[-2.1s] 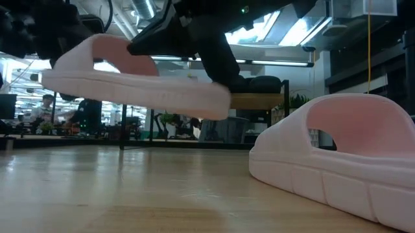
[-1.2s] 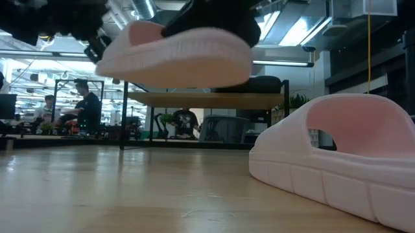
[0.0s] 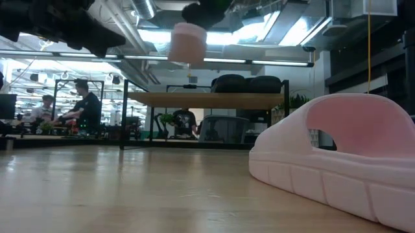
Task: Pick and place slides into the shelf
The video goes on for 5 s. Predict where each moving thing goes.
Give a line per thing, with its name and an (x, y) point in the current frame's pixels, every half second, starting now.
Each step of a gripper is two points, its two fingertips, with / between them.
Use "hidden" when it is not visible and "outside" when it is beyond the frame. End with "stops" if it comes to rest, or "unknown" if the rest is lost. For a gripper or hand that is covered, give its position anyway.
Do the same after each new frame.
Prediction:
pink slide sandal: (188, 44) (190, 52) (192, 65) (193, 73) (194, 78) (193, 82) stops
robot's right gripper: (191, 31)/(191, 31) (194, 39)/(195, 39) (197, 55)/(198, 55) (200, 62)/(200, 62) (201, 68)/(201, 68) (200, 74)/(200, 74) stops

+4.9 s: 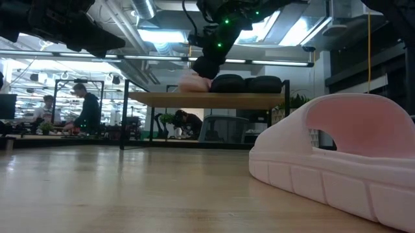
robot's right gripper: (201, 75)/(202, 75) (201, 71)/(201, 71) (200, 69)/(200, 68) (202, 75)/(202, 74) (201, 77)/(201, 77) (202, 78)/(202, 77) (202, 81)/(204, 78) (200, 80)/(203, 76) (197, 56)/(200, 53) (209, 66)/(209, 65) (234, 54)/(234, 54)

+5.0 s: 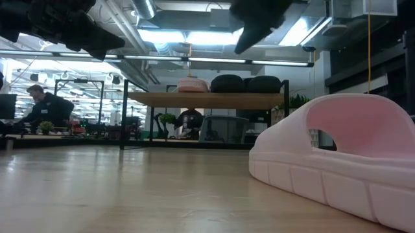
robot's left gripper: (123, 43)/(123, 43) (123, 43)/(123, 43) (123, 43)/(123, 43) (123, 43)/(123, 43) (123, 44)/(123, 44) (122, 48)/(121, 48) (120, 52)/(120, 51) stops
robot's right gripper: (234, 54)/(234, 54) (278, 20)/(278, 20) (317, 11)/(317, 11) outside outside (371, 2)/(366, 5) (369, 3)/(364, 5) (367, 3)/(363, 6) (377, 49)/(355, 50) (370, 88)/(350, 82) (357, 92)/(340, 85)

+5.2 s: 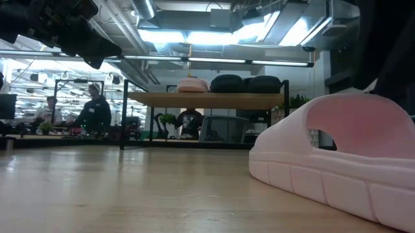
pink slide sandal: (345, 161) (345, 162) (344, 159) (342, 156) (332, 157) (323, 107) (291, 88) (253, 80) (215, 73) (184, 71) (166, 66)
robot's left gripper: (120, 52)/(120, 51) (120, 52)/(120, 52) (120, 52)/(120, 52) (120, 52)/(120, 52) (120, 52)/(120, 52) (120, 52)/(120, 52) (120, 52)/(120, 52) (122, 53)/(118, 50) (126, 46)/(121, 45) (131, 47)/(126, 49) (148, 50)/(144, 52)
robot's right gripper: (368, 95)/(349, 89) (368, 120)/(351, 111) (351, 115)/(338, 106) (341, 110)/(337, 108) (329, 111)/(327, 111) (287, 94)/(287, 93) (253, 66)/(253, 65) (239, 59)/(239, 59) (219, 71)/(219, 70) (197, 71)/(197, 71) (180, 62)/(181, 62)

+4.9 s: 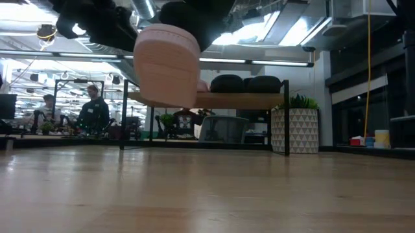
pink slide sandal: (167, 65) (164, 70) (161, 70) (157, 68) (155, 68) (150, 70) (147, 68) (147, 65) (147, 62) (145, 54) (139, 28)
robot's left gripper: (145, 49)/(141, 51) (149, 39)/(144, 40) (155, 50)/(150, 53) (158, 52)/(155, 57) (158, 52)/(155, 57) (158, 53)/(156, 58) (158, 55)/(156, 58) (157, 57)/(157, 57) (157, 58)/(157, 58) (154, 46)/(154, 46) (143, 22)/(143, 22)
robot's right gripper: (184, 65)/(184, 64) (181, 65)/(182, 65) (173, 61)/(174, 61) (173, 61)/(173, 60) (173, 61)/(173, 60) (170, 58)/(171, 57) (170, 58)/(171, 58) (171, 58)/(171, 58) (163, 61)/(172, 57) (178, 55)/(181, 53) (199, 60)/(199, 60)

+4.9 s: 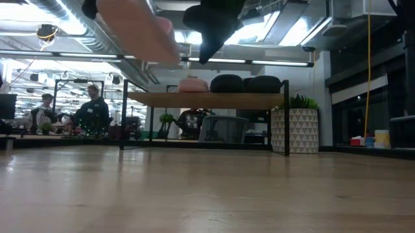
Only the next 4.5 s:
pink slide sandal: (139, 28) (136, 27) (136, 22) (142, 14) (156, 16) (161, 34) (165, 49) (161, 58) (159, 65) (162, 73)
robot's left gripper: (145, 23)/(145, 23) (141, 23)/(141, 23) (137, 18)/(137, 18) (142, 10)/(142, 10) (154, 8)/(154, 8) (166, 23)/(166, 23) (164, 39)/(164, 39) (159, 49)/(159, 49) (157, 57)/(157, 57) (160, 68)/(160, 68)
robot's right gripper: (201, 62)/(201, 62) (198, 51)/(198, 51) (187, 79)/(187, 79) (176, 62)/(176, 62) (242, 19)/(242, 19) (253, 19)/(253, 20) (254, 26)/(254, 26) stops

